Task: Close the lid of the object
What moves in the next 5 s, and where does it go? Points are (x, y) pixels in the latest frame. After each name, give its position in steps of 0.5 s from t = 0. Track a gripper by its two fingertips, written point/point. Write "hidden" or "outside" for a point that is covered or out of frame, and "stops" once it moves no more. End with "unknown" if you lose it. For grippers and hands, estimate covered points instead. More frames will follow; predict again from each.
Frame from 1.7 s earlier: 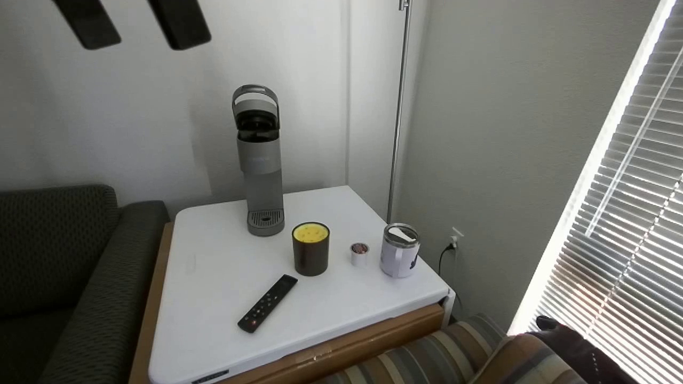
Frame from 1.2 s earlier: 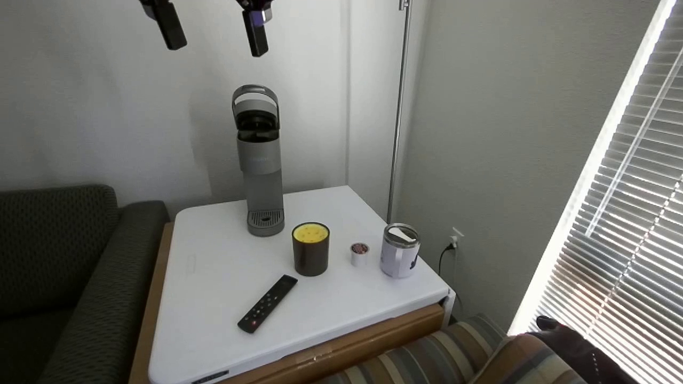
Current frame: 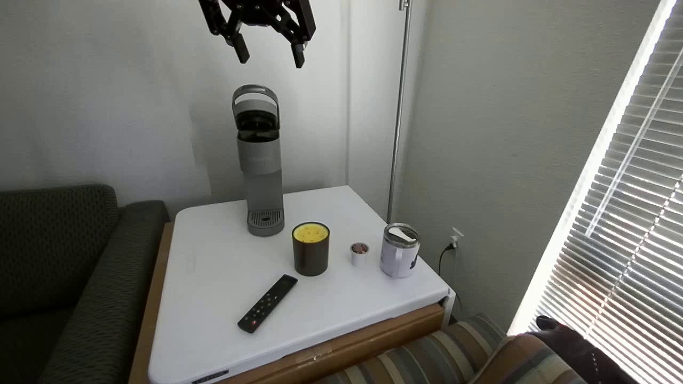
gripper: (299, 65)/(248, 61) (304, 53)/(261, 51) (298, 52)/(259, 50) (289, 59)/(251, 53) (271, 66)/(233, 57) (265, 65)/(227, 57) (252, 69)/(229, 64) (245, 75)/(243, 75) (255, 85)/(254, 85) (253, 93)/(253, 93) (246, 105)/(246, 105)

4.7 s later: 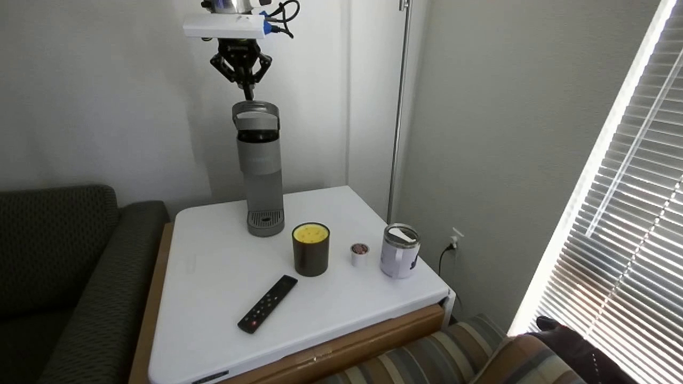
gray coffee maker lid: (256, 117) (257, 124) (257, 127) stops
gripper: (250, 98)/(249, 98) (244, 112)/(244, 112) (246, 115)/(246, 115) (251, 102)/(250, 102) (252, 111)/(252, 111) (254, 113)/(253, 113) (255, 119)/(254, 119) (255, 133)/(254, 133) (255, 132)/(255, 132) (258, 125)/(258, 125) (258, 107)/(257, 107)

